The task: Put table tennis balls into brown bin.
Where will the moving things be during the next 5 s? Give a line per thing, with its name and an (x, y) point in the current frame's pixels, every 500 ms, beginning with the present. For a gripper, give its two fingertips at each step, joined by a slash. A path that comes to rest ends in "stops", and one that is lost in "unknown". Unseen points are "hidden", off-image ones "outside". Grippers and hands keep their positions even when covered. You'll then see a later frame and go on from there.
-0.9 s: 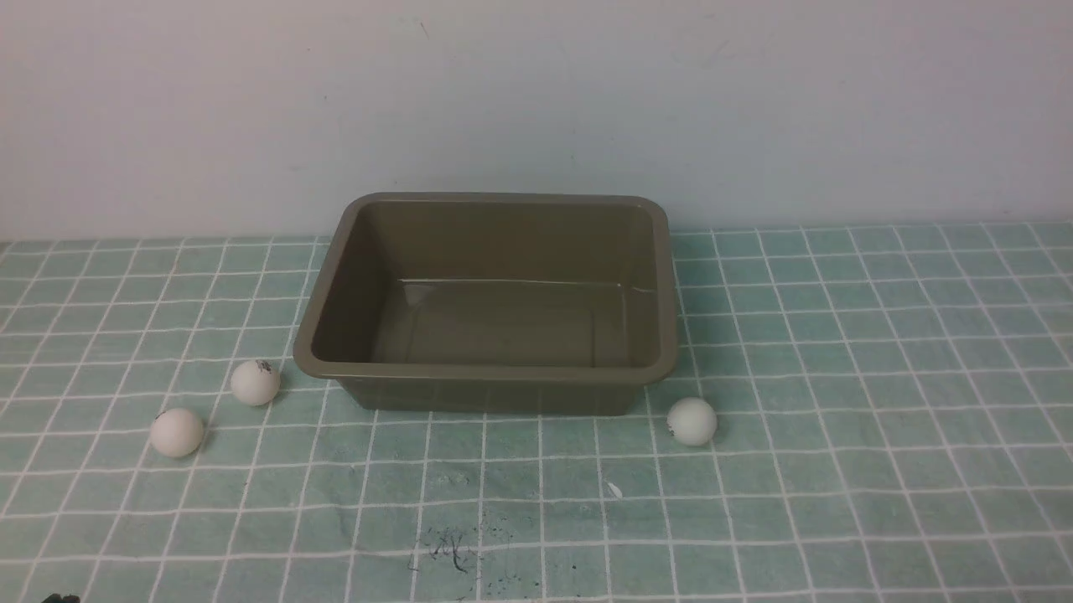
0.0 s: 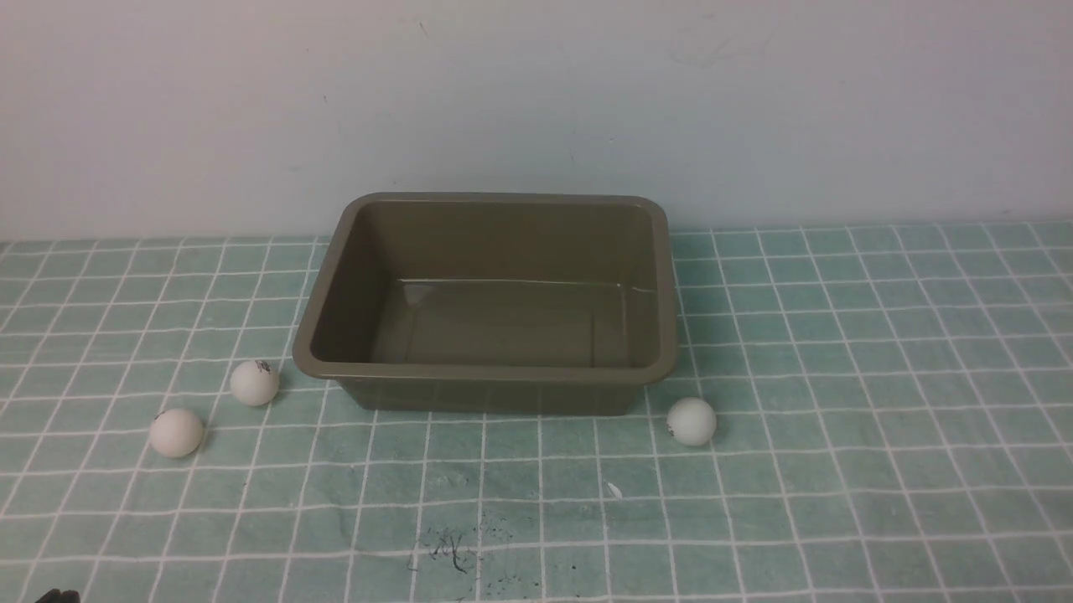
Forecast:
white table tennis ball: (176, 432) (176, 432) (176, 432) (176, 432) (176, 432) (161, 388) (308, 372) (455, 370) (477, 375) (479, 370) (461, 373)
white table tennis ball: (255, 382) (255, 382) (255, 382) (255, 382) (255, 382) (255, 382) (255, 382) (255, 382) (255, 382) (270, 372) (382, 301)
white table tennis ball: (691, 422) (691, 422) (691, 422) (691, 422) (691, 422) (691, 422) hidden hidden hidden (540, 323) (480, 296)
robot's left gripper: outside outside (109, 490)/(109, 490) (95, 429)/(96, 429) (114, 389)/(176, 380) (144, 417)/(188, 410) (376, 257)/(416, 259) (247, 210)/(274, 213) (201, 348)/(214, 348) (236, 377)/(276, 373) (307, 211)/(344, 212)
robot's right gripper: outside outside outside outside outside (967, 355)/(985, 356) (718, 399)/(775, 378) (674, 440)/(713, 424) (633, 276)/(676, 264) (719, 102)/(751, 91) outside

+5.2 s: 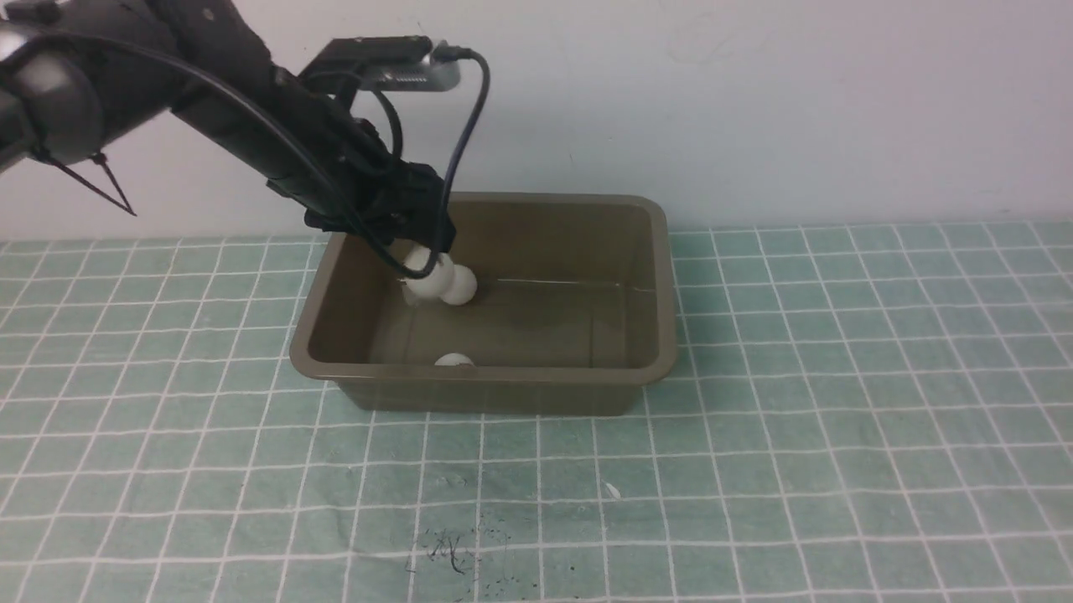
white table tennis ball: (427, 273) (494, 275) (560, 278) (613, 280) stops
white table tennis ball: (456, 285) (461, 284) (466, 282) (472, 282) (483, 284) (494, 286) stops
robot's left gripper: (404, 236)/(450, 242) (271, 80)/(274, 80) (31, 270)/(31, 270) outside outside outside stops

